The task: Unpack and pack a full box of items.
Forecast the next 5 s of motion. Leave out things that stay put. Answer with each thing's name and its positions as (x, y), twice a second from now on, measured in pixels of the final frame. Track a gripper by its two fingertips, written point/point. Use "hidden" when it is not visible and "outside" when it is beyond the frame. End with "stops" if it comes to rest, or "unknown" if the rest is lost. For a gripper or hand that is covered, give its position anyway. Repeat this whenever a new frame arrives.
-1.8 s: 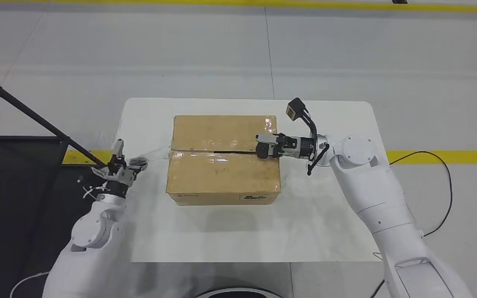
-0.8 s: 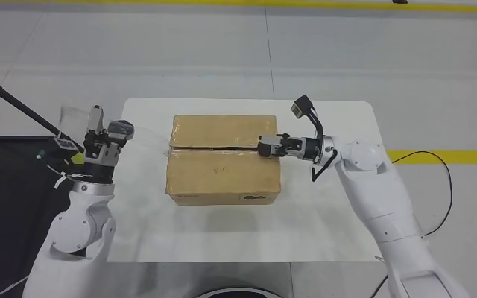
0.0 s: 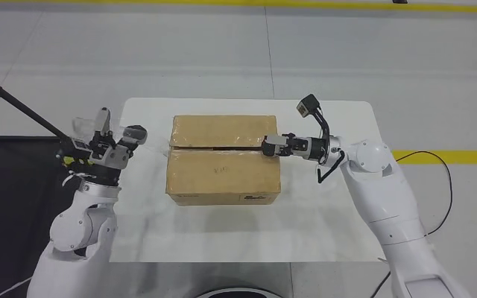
clear tape strip: (120, 136) (125, 136) (129, 137) (148, 137) (167, 137) (184, 138) (201, 139) (209, 142) (215, 145) (221, 148) (223, 148)
robot's left gripper: (141, 129)/(102, 110) (127, 134)/(79, 116) (142, 129)/(89, 110) (166, 126)/(124, 104) (191, 126)/(161, 102) (213, 124)/(194, 98) (231, 128)/(219, 101) (229, 132)/(227, 106) (242, 137)/(250, 112) (256, 140)/(266, 117) (248, 132)/(249, 111)
robot's right gripper: (266, 137)/(263, 144) (263, 136)/(261, 144) (265, 136)/(262, 143) (272, 137)/(267, 144) (281, 137)/(274, 144) (297, 136)/(286, 144) (309, 137)/(294, 145) (314, 138)/(298, 144) (323, 141)/(304, 146) (325, 144)/(306, 149) (321, 141)/(302, 145)

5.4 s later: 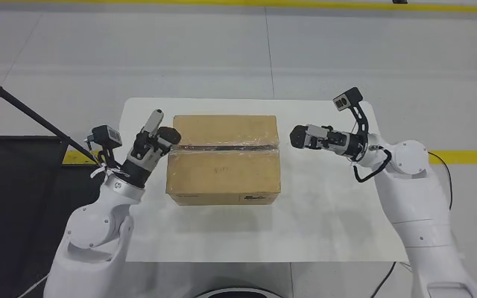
robot's left gripper: (173, 132)/(157, 111) (191, 138)/(183, 116) (203, 141)/(203, 117) (210, 142)/(213, 117) (218, 145)/(221, 121) (211, 144)/(209, 120) (192, 145)/(184, 120) (184, 145)/(171, 120) (169, 142)/(148, 119) (154, 146)/(123, 129) (136, 146)/(100, 136)
robot's right gripper: (308, 128)/(291, 135) (287, 124)/(272, 139) (265, 126)/(265, 144) (253, 128)/(257, 146) (233, 131)/(237, 149) (234, 138)/(239, 154) (259, 134)/(258, 149) (288, 132)/(279, 148) (288, 136)/(279, 153) (291, 134)/(280, 152) (312, 120)/(295, 138)

